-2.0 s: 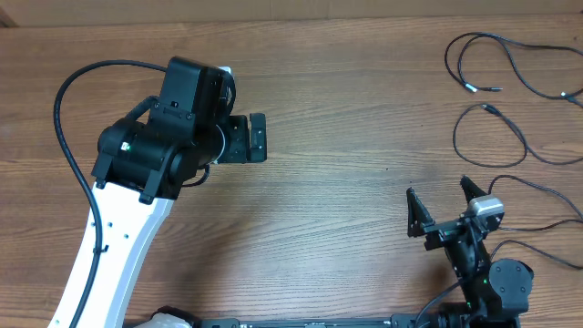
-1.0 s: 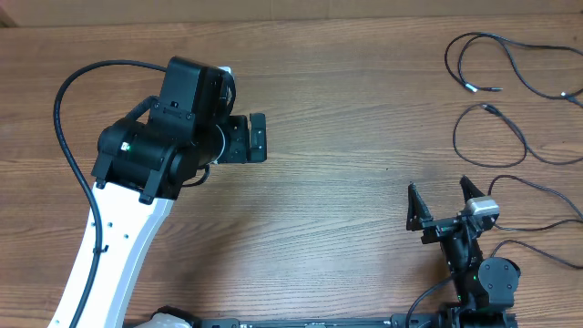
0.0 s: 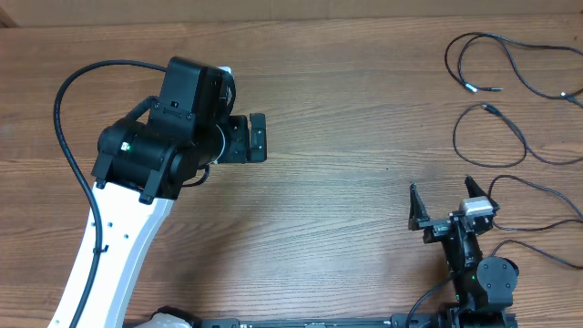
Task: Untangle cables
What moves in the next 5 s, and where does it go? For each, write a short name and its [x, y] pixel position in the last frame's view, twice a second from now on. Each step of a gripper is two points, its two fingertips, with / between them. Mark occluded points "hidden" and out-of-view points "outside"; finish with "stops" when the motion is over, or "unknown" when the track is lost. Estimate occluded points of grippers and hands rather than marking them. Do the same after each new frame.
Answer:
robot's left gripper: [210, 137]/[264, 135] [210, 137]/[264, 135] [210, 137]/[264, 135] [210, 137]/[264, 135] [210, 137]/[264, 135] [210, 137]/[264, 135] [210, 140]/[263, 139] [195, 156]/[250, 155] [157, 208]/[213, 202] [178, 207]/[226, 205] [176, 219]/[221, 216]

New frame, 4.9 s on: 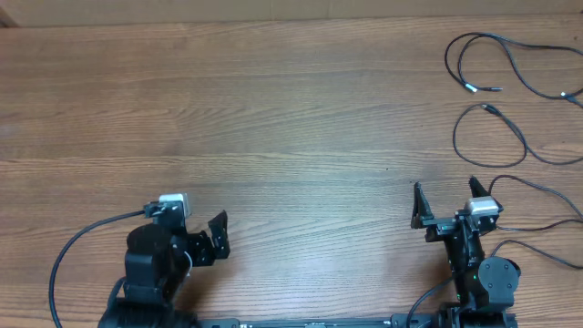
robot's left gripper: [179, 218]/[224, 216] [158, 217]/[206, 213] [149, 207]/[197, 202] [142, 188]/[193, 185] [146, 184]/[196, 182] [145, 196]/[193, 188] [135, 198]/[184, 188] stops

